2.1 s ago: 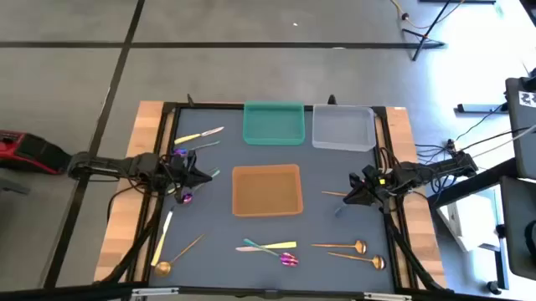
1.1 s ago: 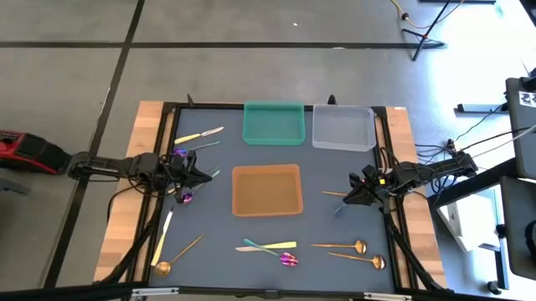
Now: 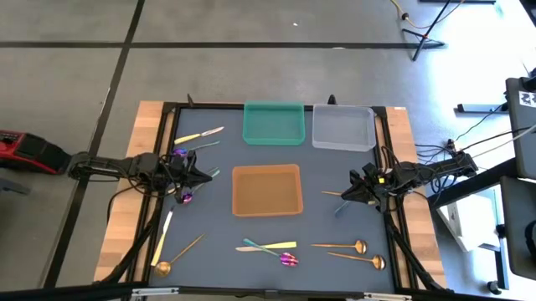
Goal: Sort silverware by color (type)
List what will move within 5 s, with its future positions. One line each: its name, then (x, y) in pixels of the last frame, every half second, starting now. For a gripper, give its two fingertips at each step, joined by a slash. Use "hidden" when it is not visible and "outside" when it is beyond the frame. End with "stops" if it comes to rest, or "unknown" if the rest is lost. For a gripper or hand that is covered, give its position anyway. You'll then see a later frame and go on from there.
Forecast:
robot's left gripper: (212, 179)/(212, 179) (212, 179)/(212, 179) (211, 175)/(211, 175) (208, 163)/(208, 163) (215, 166)/(215, 166) (220, 171)/(220, 171) stops
robot's right gripper: (343, 198)/(342, 197) (339, 180)/(339, 179) (329, 179)/(329, 178) (329, 183)/(329, 182) (342, 191)/(344, 186) (346, 204)/(348, 197) (345, 209)/(345, 201) (344, 211)/(344, 203) (344, 208)/(344, 207) (327, 209)/(326, 208) (322, 210)/(323, 204)

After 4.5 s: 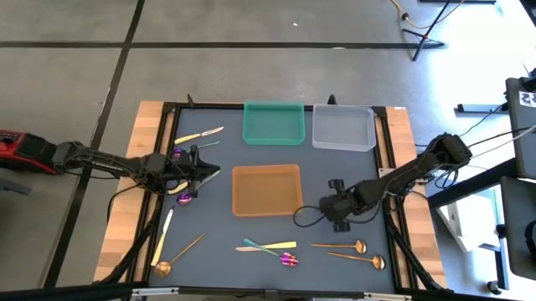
iridescent fork: hidden hidden (333, 202) (333, 199) (332, 179) (333, 144) (336, 138) (339, 132) stops
robot's right gripper: (327, 209)/(326, 208) (322, 210)/(323, 204) (338, 209)/(340, 201) (338, 203)/(338, 203) (336, 180)/(336, 180) (337, 137)/(337, 137) (344, 125)/(344, 125) (346, 125)/(348, 123) (314, 135)/(318, 127) (287, 201)/(287, 191) (274, 247)/(272, 237)

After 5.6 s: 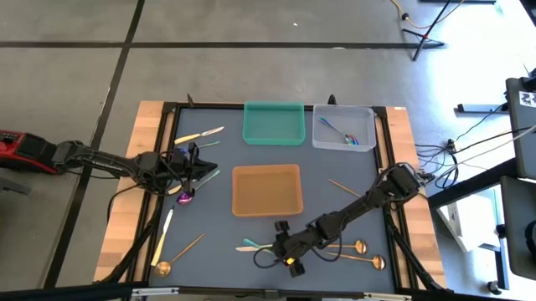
iridescent fork: (274, 253) (273, 252) (271, 250) (271, 251) (270, 253) (278, 241) (295, 212) (320, 160) (337, 131) (346, 131) (350, 132)
robot's left gripper: (217, 166)/(217, 166) (217, 166)/(217, 166) (217, 166)/(217, 166) (217, 167)/(217, 167) (217, 167)/(217, 167) (217, 167)/(217, 167) (217, 167)/(217, 167) (217, 166)/(217, 166) (217, 165)/(217, 165) (217, 163)/(217, 163) (215, 153)/(216, 154)
robot's right gripper: (274, 261)/(271, 250) (275, 256)/(273, 249) (274, 251)/(274, 248) (275, 253)/(274, 247) (275, 250)/(274, 249) (281, 240)/(281, 239) (301, 212)/(301, 212) (324, 157)/(324, 157) (341, 128)/(341, 128) (349, 124)/(351, 122) (329, 123)/(334, 118)

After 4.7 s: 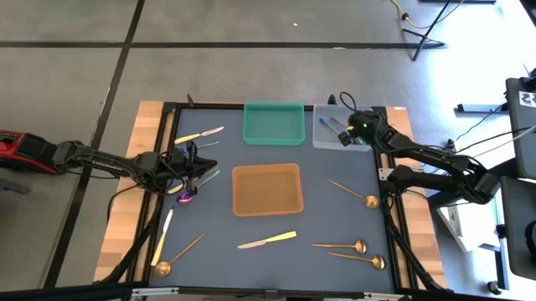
iridescent spoon: (197, 188) (197, 188) (197, 188) (197, 188) (197, 188) (197, 188) (203, 187) (217, 183) (233, 186) (241, 190) (243, 190)
robot's left gripper: (217, 162)/(217, 162) (218, 154)/(219, 159) (216, 173)/(218, 179) (206, 185)/(208, 190) (195, 185)/(199, 190) (196, 188)/(198, 192) (198, 191)/(198, 191) (218, 183)/(218, 184) (243, 190)/(243, 191) stops
robot's right gripper: (348, 121)/(353, 118) (316, 133)/(320, 127) (301, 169)/(302, 162) (299, 170)/(300, 163) (299, 169)/(300, 162) (300, 163)/(302, 156) (298, 166)/(300, 160) (284, 186)/(284, 173) (276, 182)/(276, 168) (270, 191)/(269, 176) (252, 194)/(252, 179)

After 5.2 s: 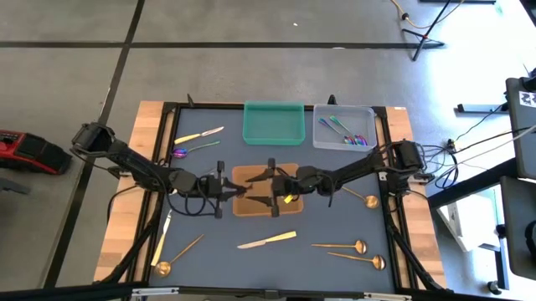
iridescent spoon: (245, 191) (245, 191) (249, 189) (306, 147) (332, 127) (341, 119) stops
robot's left gripper: (247, 190)/(247, 191) (247, 192)/(247, 193) (243, 185)/(243, 192) (233, 178)/(234, 184) (233, 177)/(234, 184) (234, 175)/(235, 181) (233, 170)/(235, 176) (221, 151)/(223, 156) (201, 144)/(205, 147) (198, 146)/(201, 150) (198, 150)/(199, 151)
robot's right gripper: (246, 196)/(246, 181) (245, 189)/(245, 189) (250, 189)/(250, 188) (293, 143)/(293, 142) (331, 115)/(331, 115) (350, 120)/(350, 120) (330, 126)/(337, 121) (288, 154)/(290, 144) (283, 169)/(284, 157) stops

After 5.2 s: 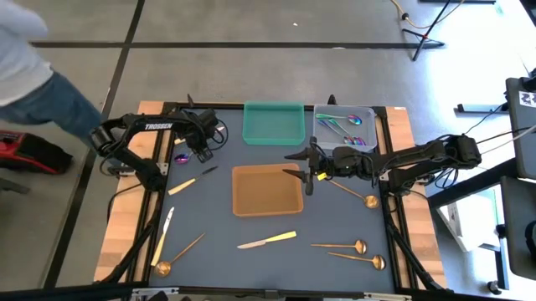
iridescent spoon: (195, 151) (210, 142) (247, 167) (256, 181) (258, 182) (259, 183) (260, 185) (294, 153) (324, 127) (334, 127) (340, 126)
robot's left gripper: (199, 150)/(199, 151) (221, 134)/(221, 135) (251, 165)/(252, 166) (260, 178)/(261, 179) (263, 183)/(263, 184) (263, 183)/(263, 184) (263, 182)/(263, 185) (249, 180)/(249, 188) stops
robot's right gripper: (283, 169)/(285, 158) (284, 170)/(285, 159) (281, 175)/(282, 164) (273, 185)/(271, 174) (261, 182)/(260, 171) (258, 184)/(258, 177) (258, 183)/(258, 182) (267, 168)/(267, 167) (326, 120)/(326, 120) (346, 118)/(347, 118) (344, 121)/(351, 116)

